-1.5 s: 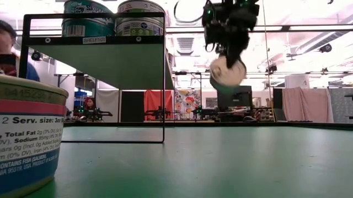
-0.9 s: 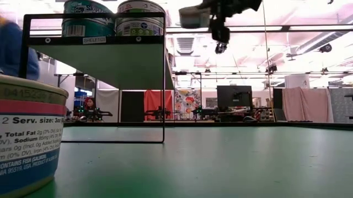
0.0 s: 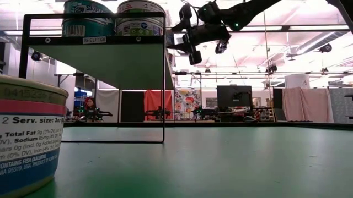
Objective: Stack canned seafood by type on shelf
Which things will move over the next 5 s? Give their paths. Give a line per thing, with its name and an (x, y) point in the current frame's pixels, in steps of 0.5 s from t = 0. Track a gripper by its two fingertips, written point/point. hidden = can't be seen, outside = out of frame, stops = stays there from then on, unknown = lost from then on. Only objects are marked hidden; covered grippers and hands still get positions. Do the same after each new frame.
robot's right gripper: (165, 34)/(168, 45) (163, 38)/(167, 48) (163, 40)/(167, 51) (162, 40)/(166, 51) (163, 40)/(166, 51) (161, 35)/(167, 52) (163, 36)/(168, 51) (164, 36)/(170, 52) stops

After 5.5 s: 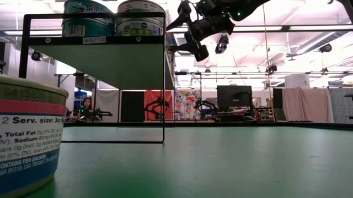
robot's right gripper: (166, 30)/(172, 47) (166, 28)/(173, 45) (165, 27)/(172, 44) (165, 29)/(171, 45) (164, 30)/(171, 46) (165, 29)/(171, 45) (165, 29)/(172, 44) (165, 31)/(172, 46) (168, 21)/(174, 37) (194, 41)/(199, 50) (183, 64)/(183, 64)

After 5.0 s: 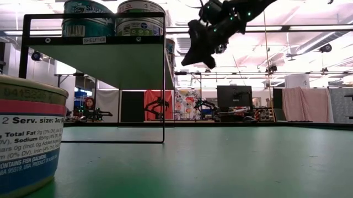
robot's right gripper: (183, 64)/(183, 64) (176, 71)/(176, 71) (175, 71)/(175, 71) (192, 55)/(192, 55) (198, 38)/(198, 38) (201, 42)/(201, 42) (203, 43)/(203, 43) (203, 43)/(203, 43) (203, 46)/(203, 46) stops

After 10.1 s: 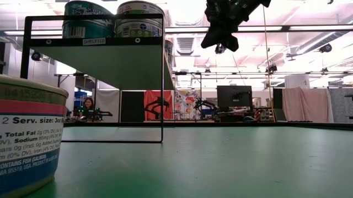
robot's right gripper: (203, 46)/(203, 46) (203, 46)/(203, 46) (203, 46)/(203, 46) (203, 46)/(203, 46) (203, 46)/(203, 46) (203, 46)/(203, 46) (210, 34)/(210, 34) (217, 6)/(217, 6) outside outside outside

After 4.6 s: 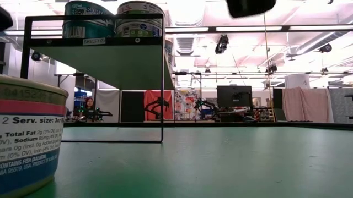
blue and pink salmon can: (19, 136) (19, 136) (19, 136) (19, 136) (19, 136) (19, 136) (34, 136) (49, 136) (62, 136) (67, 137) (67, 137)
robot's right gripper: outside (144, 8)/(144, 8) (108, 46)/(108, 46) (98, 37)/(98, 37) (97, 25)/(98, 25) (41, 34)/(41, 34) (57, 67)/(57, 68) (110, 85)/(110, 85) (124, 89)/(124, 89) (123, 63)/(123, 63) (148, 43)/(148, 43)

